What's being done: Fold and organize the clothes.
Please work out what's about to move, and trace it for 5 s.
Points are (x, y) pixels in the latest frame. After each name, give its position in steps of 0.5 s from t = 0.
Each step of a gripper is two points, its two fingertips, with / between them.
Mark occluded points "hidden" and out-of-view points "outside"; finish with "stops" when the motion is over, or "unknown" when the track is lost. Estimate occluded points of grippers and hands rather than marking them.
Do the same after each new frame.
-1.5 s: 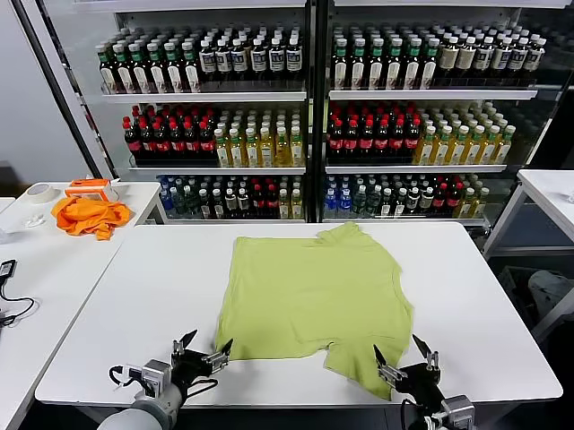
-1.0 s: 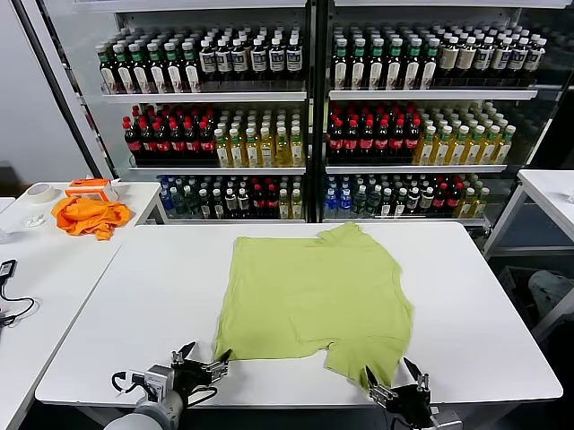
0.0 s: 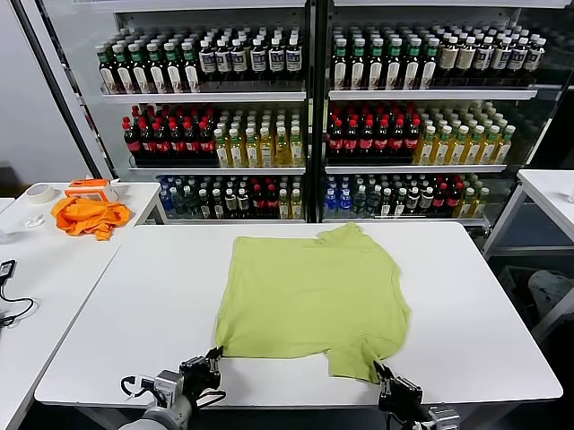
light green T-shirt: (317, 300) (314, 310) (312, 319) (313, 306) (314, 301) (314, 300) (314, 300) (313, 300) (311, 306) (308, 317) (305, 328)
robot's left gripper: (220, 350)/(222, 351) (205, 357)/(207, 357) (205, 348)/(207, 349) (213, 317)/(215, 318) (224, 302)/(226, 303) (226, 297)/(229, 298) (206, 294)/(226, 298) (201, 312)/(232, 318) (213, 321)/(226, 324) (215, 335)/(217, 335) (210, 357)/(212, 358)
robot's right gripper: (380, 366)/(378, 366) (387, 386)/(385, 387) (389, 367)/(386, 367) (382, 341)/(380, 342) (382, 334)/(380, 335) (382, 331)/(374, 332) (412, 330)/(383, 332) (413, 340)/(381, 342) (399, 343)/(387, 343) (398, 352)/(395, 353) (401, 370)/(396, 370)

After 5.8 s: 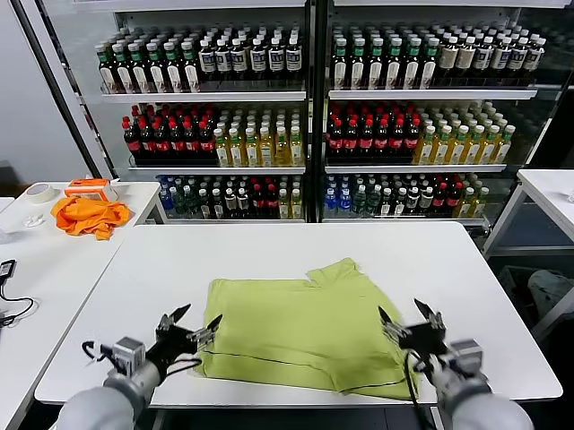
light green T-shirt: (305, 331) (305, 331) (305, 331) (304, 331) (302, 330) (299, 332) (297, 336) (297, 344) stops
robot's left gripper: (193, 300)/(224, 309) (201, 273)/(231, 281) (203, 273)/(231, 280) (203, 277)/(227, 282) (215, 280)/(224, 282) (220, 273)/(221, 274) (213, 288)/(215, 289) (215, 309)/(217, 309) (216, 321)/(218, 322) (203, 309)/(222, 314) (194, 320)/(228, 322)
robot's right gripper: (405, 287)/(369, 293) (379, 263)/(348, 266) (369, 265)/(340, 266) (359, 264)/(334, 264) (348, 267)/(340, 267) (349, 258)/(347, 258) (359, 278)/(357, 278) (367, 303)/(365, 303) (366, 312)/(363, 313) (383, 319)/(360, 322) (400, 326)/(362, 332)

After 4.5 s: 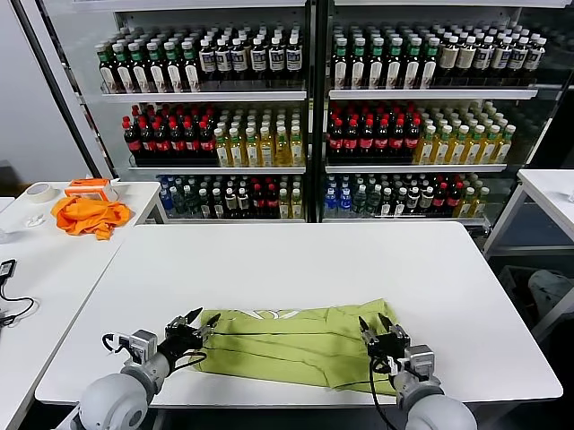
light green T-shirt: (299, 347) (299, 347) (299, 347) (289, 346) (256, 343) (210, 338) (217, 337) (221, 337) stops
robot's left gripper: (203, 309)/(222, 314) (194, 320)/(228, 322) (204, 330)/(226, 330) (218, 333)/(221, 333) (159, 317)/(161, 317) (120, 294)/(122, 295) (213, 305)/(215, 305) (250, 307)/(256, 307) (224, 290)/(250, 291) (172, 313)/(207, 313) (169, 322)/(201, 323)
robot's right gripper: (383, 319)/(360, 322) (400, 326)/(362, 332) (403, 328)/(366, 334) (404, 327)/(367, 332) (405, 319)/(367, 325) (405, 311)/(368, 317) (418, 312)/(379, 317) stops

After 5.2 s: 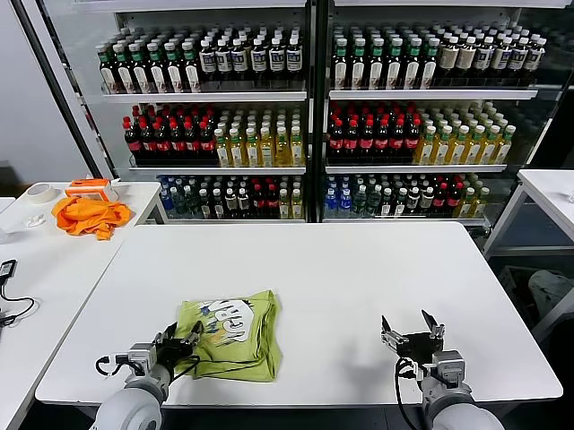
light green T-shirt: (223, 338) (222, 335) (165, 317) (157, 307) (215, 310) (236, 318) (236, 318) (234, 318) (240, 318) (274, 318) (316, 318)
robot's left gripper: (178, 324)/(202, 324) (189, 324)/(193, 324) (107, 282)/(110, 282) (181, 284)/(183, 284) (248, 284)/(256, 284) (214, 263)/(243, 263) (153, 261)/(190, 260) (143, 263)/(181, 261) (141, 265)/(179, 264) (145, 265)/(183, 264) (165, 264)/(202, 265)
robot's right gripper: (421, 314)/(383, 319) (422, 312)/(383, 317) (417, 308)/(379, 313) (423, 310)/(384, 315) (425, 309)/(386, 313) (368, 301)/(334, 306) (301, 307)/(269, 314) (281, 314)/(257, 318) (275, 311)/(272, 312) (310, 295)/(307, 295) (363, 298)/(359, 298)

